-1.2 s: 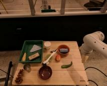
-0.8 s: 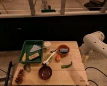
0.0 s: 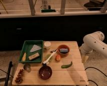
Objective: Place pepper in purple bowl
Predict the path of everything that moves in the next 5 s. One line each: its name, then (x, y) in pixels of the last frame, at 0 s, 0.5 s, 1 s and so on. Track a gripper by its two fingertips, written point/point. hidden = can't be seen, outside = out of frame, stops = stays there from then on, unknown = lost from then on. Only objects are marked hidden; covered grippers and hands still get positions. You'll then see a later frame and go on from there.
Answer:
robot gripper: (83, 63)/(86, 60) (83, 64)/(85, 61) (82, 65)/(84, 61) (81, 65)/(83, 62) (80, 66)/(82, 63) (79, 67)/(81, 63) (78, 68)/(80, 64) (77, 68)/(79, 65) (77, 69)/(78, 66) (76, 70)/(77, 66) (75, 70)/(76, 66)

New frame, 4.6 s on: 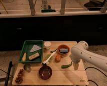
green pepper: (67, 66) (67, 66) (67, 66) (68, 66) (68, 67) (68, 67) (68, 67) (68, 67) stops
robot gripper: (76, 70)/(77, 66) (75, 70)/(76, 66) (75, 70)/(75, 66) (74, 70)/(75, 66) (73, 70)/(74, 66) (73, 70)/(73, 67) (72, 70)/(73, 67) (72, 70)/(72, 67) (71, 70)/(72, 67) (71, 70)/(71, 67) (70, 70)/(70, 67)

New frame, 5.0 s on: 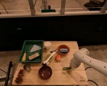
green pepper: (68, 68) (66, 68) (64, 69) (61, 69) (59, 69) (57, 70) (54, 70) (52, 70) (50, 70) (47, 71) (45, 71)
robot gripper: (70, 70)/(70, 67) (68, 70)/(68, 67) (66, 70)/(65, 67) (64, 70)/(63, 67) (62, 71)/(61, 67) (60, 71)/(58, 67) (58, 71)/(56, 67) (55, 71)/(53, 68) (53, 71)/(51, 68) (51, 71)/(48, 68) (49, 71)/(46, 68)

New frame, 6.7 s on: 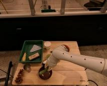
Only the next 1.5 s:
green pepper: (44, 71) (45, 71) (46, 71) (47, 72)
robot gripper: (48, 71)/(45, 68) (49, 71)/(44, 67) (51, 71)/(43, 65) (52, 71)/(42, 64)

